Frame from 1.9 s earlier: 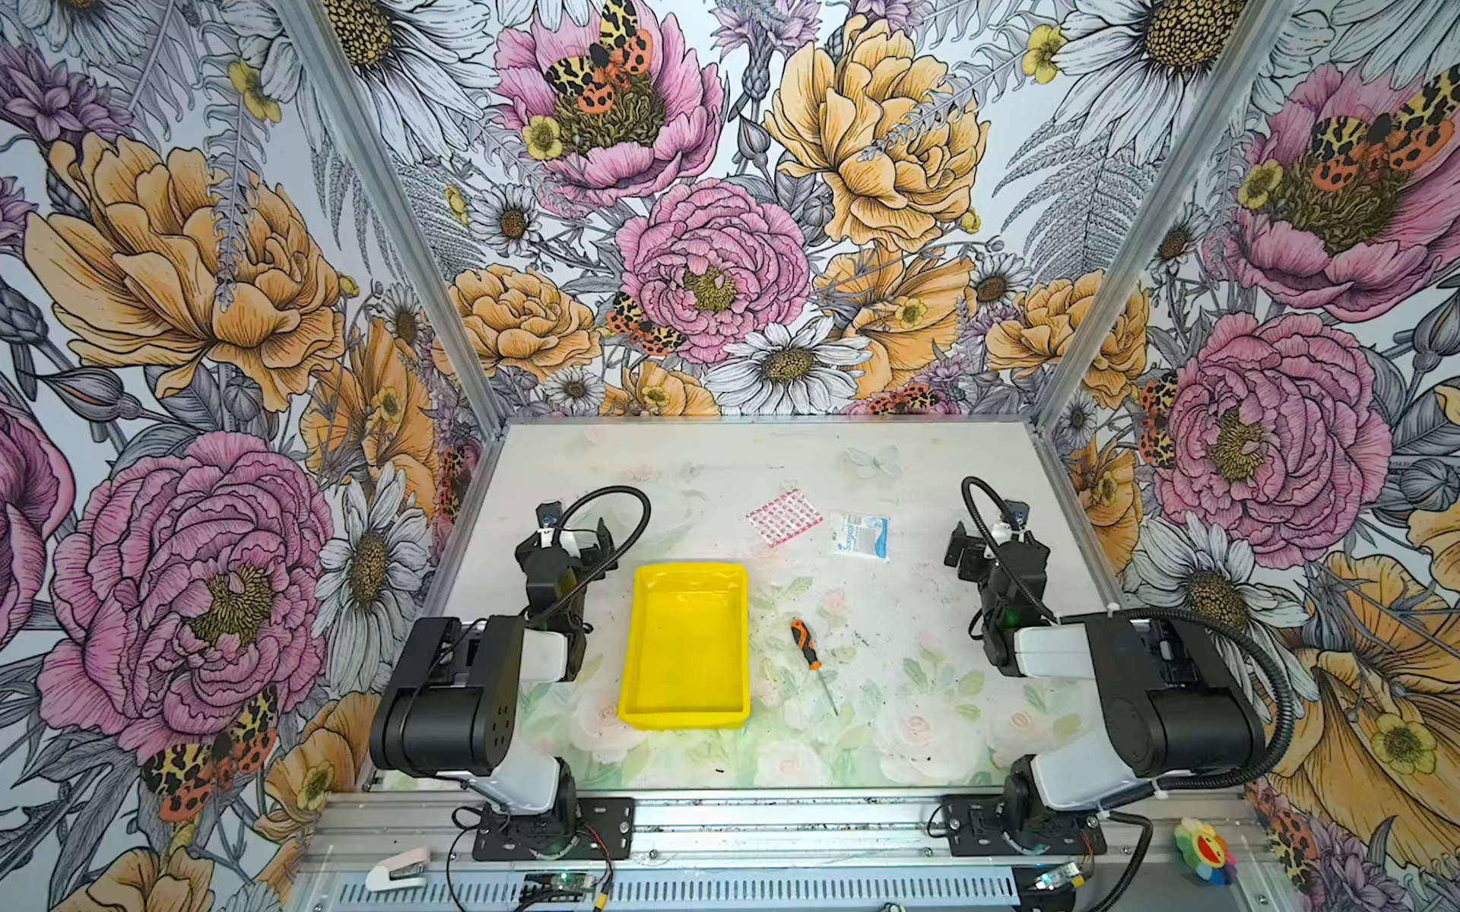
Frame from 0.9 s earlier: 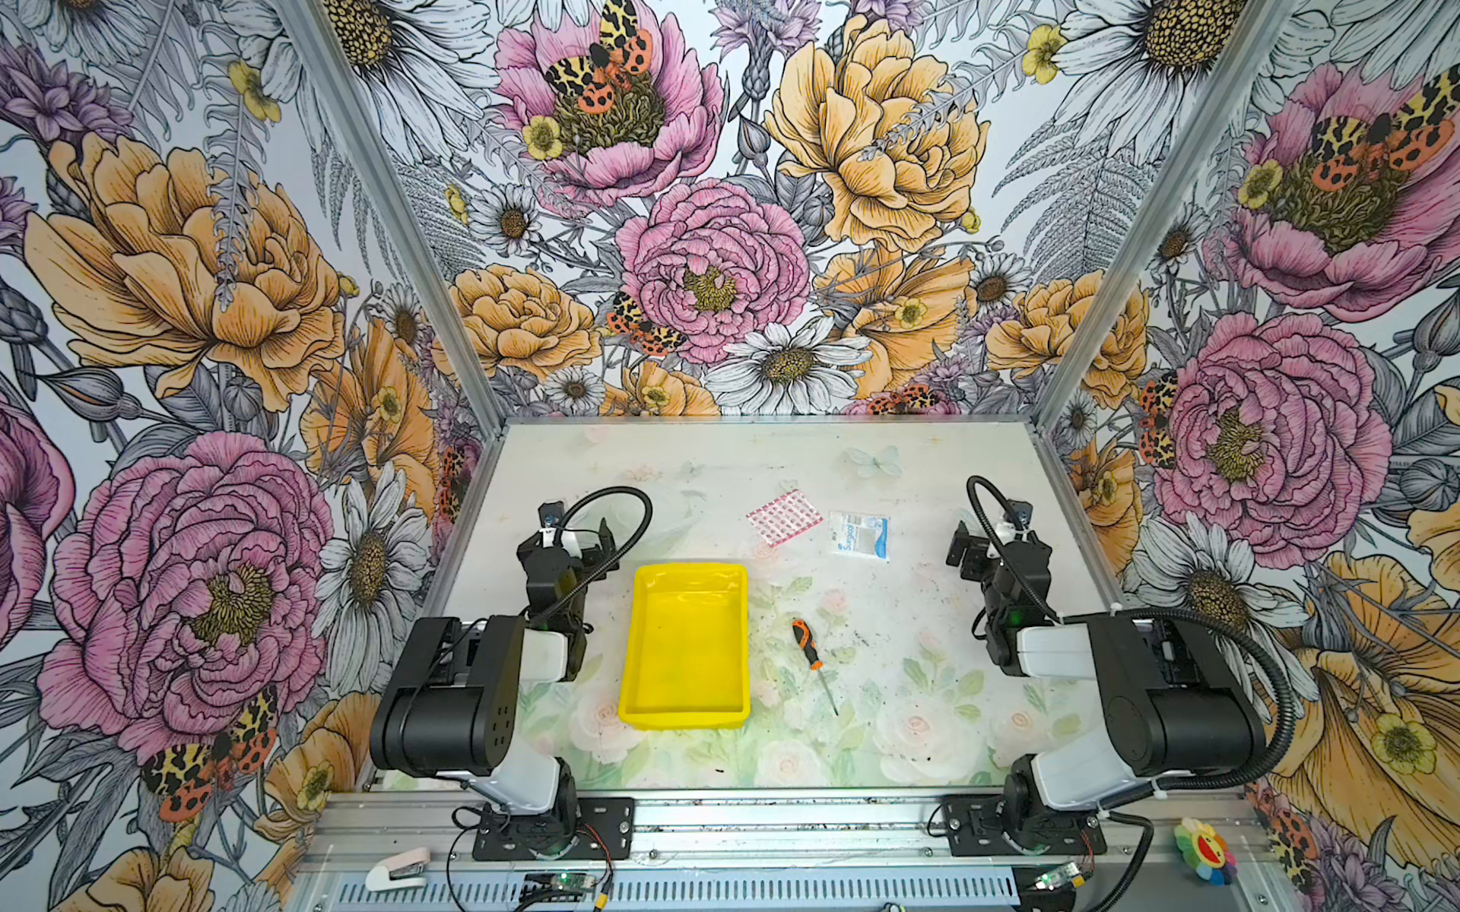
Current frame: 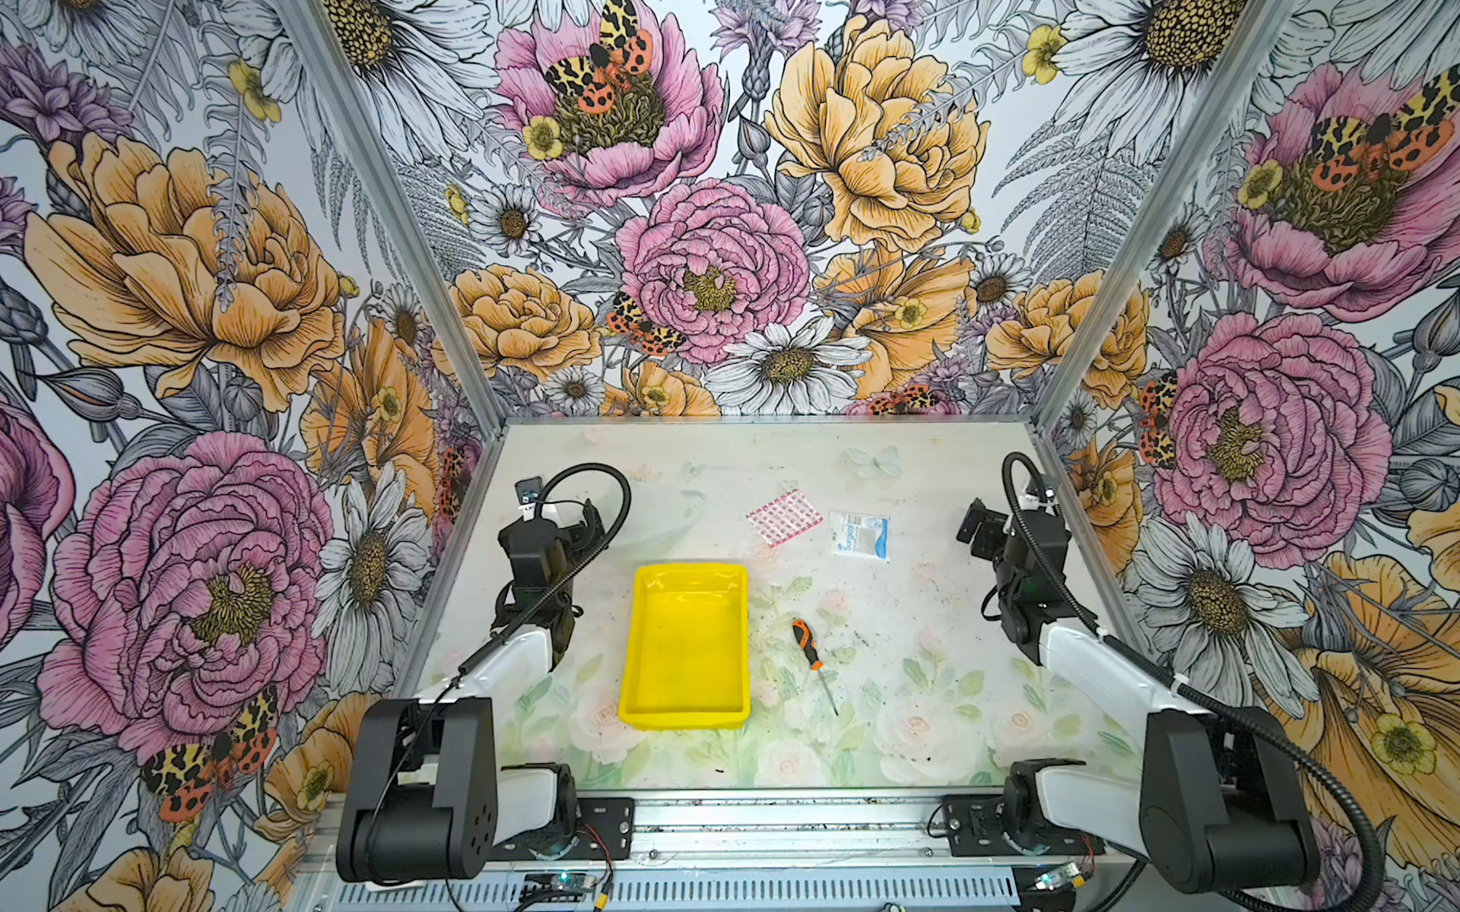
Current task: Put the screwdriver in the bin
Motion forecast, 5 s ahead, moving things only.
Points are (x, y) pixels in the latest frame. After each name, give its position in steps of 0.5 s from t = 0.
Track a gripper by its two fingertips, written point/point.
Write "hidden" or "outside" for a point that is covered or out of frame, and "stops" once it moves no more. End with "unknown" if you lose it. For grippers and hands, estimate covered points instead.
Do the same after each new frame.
orange and black screwdriver: (812, 659) (812, 659) (812, 659) (812, 659) (814, 656) (816, 653) (811, 630) (762, 580) (698, 606) (687, 609) (689, 623)
left gripper: (532, 508)/(589, 502) (562, 507)/(616, 514) (634, 546)/(684, 559) (679, 572)/(725, 588) (685, 575)/(729, 593) (690, 579)/(734, 599) (681, 577)/(725, 594) (636, 571)/(680, 579) (636, 574)/(679, 583) (625, 580)/(668, 590) (623, 581)/(666, 591)
right gripper: (976, 502)/(1031, 511) (923, 508)/(970, 511) (844, 567)/(877, 548) (789, 626)/(821, 602) (795, 635)/(821, 620) (804, 636)/(821, 628) (799, 614)/(815, 608) (753, 562)/(769, 557) (687, 588)/(703, 581) (676, 591)/(691, 584) (677, 602)/(693, 597)

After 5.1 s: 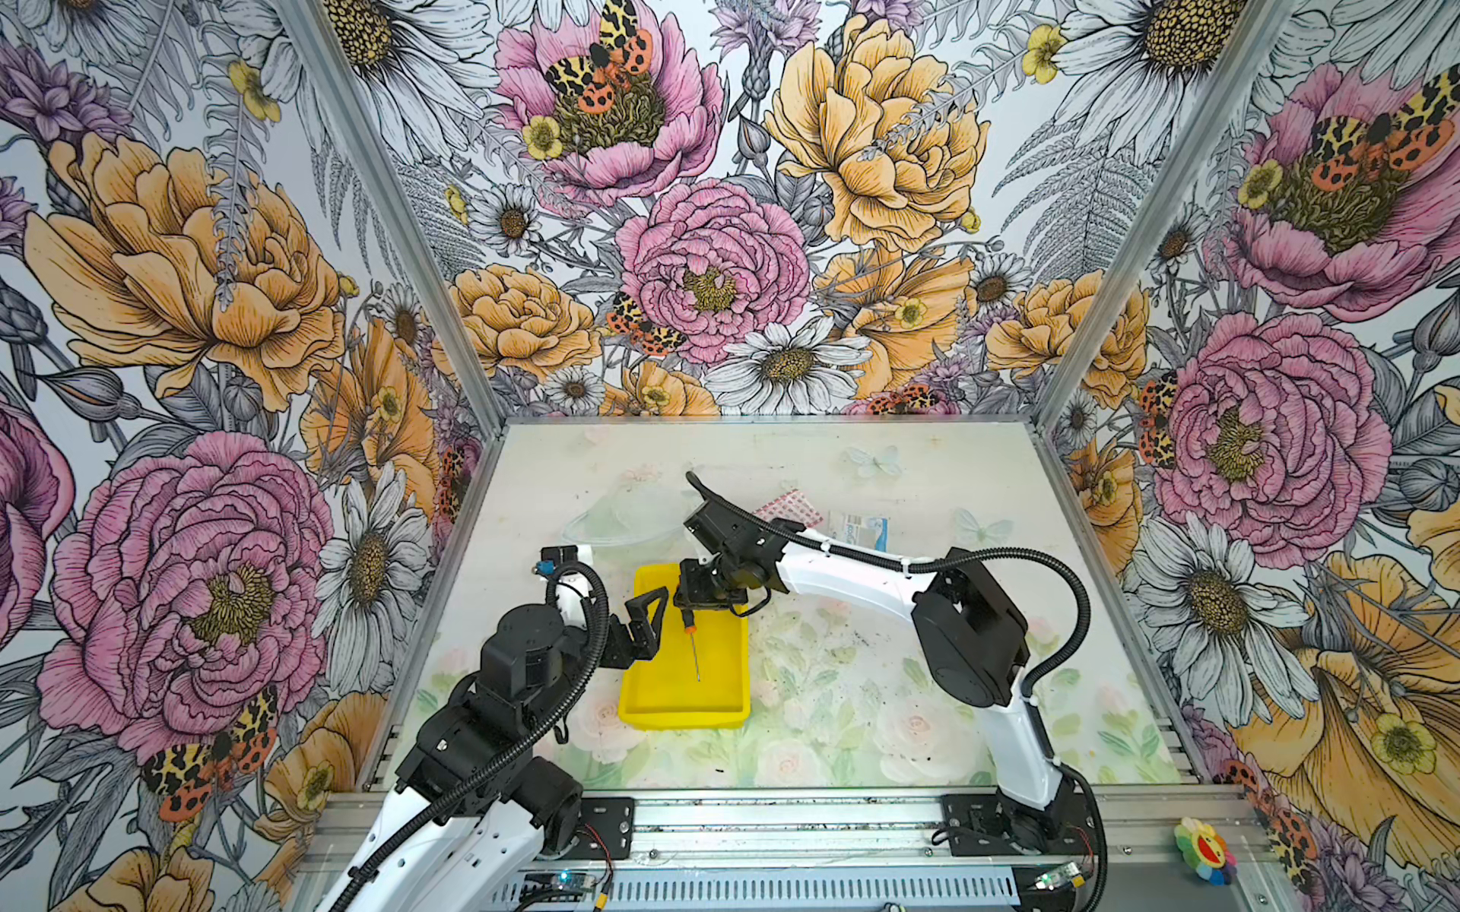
orange and black screwdriver: (689, 625) (693, 634) (679, 640) (664, 646) stops
left gripper: (623, 581)/(666, 591) (623, 581)/(666, 591) (617, 580)/(661, 588) (610, 579)/(656, 586) (595, 575)/(640, 577) (593, 569)/(640, 567) (576, 567)/(626, 564) (554, 566)/(607, 562) (534, 568)/(593, 563) (538, 551)/(595, 547) (535, 530)/(594, 528)
right gripper: (678, 604)/(693, 600) (682, 613)/(698, 609) (679, 615)/(697, 598) (676, 617)/(696, 588) (670, 600)/(690, 570) (718, 564)/(736, 535) (819, 553)/(850, 534) (931, 549)/(978, 543) (969, 561)/(1027, 563) (954, 562)/(1013, 562) (956, 535)/(1015, 535)

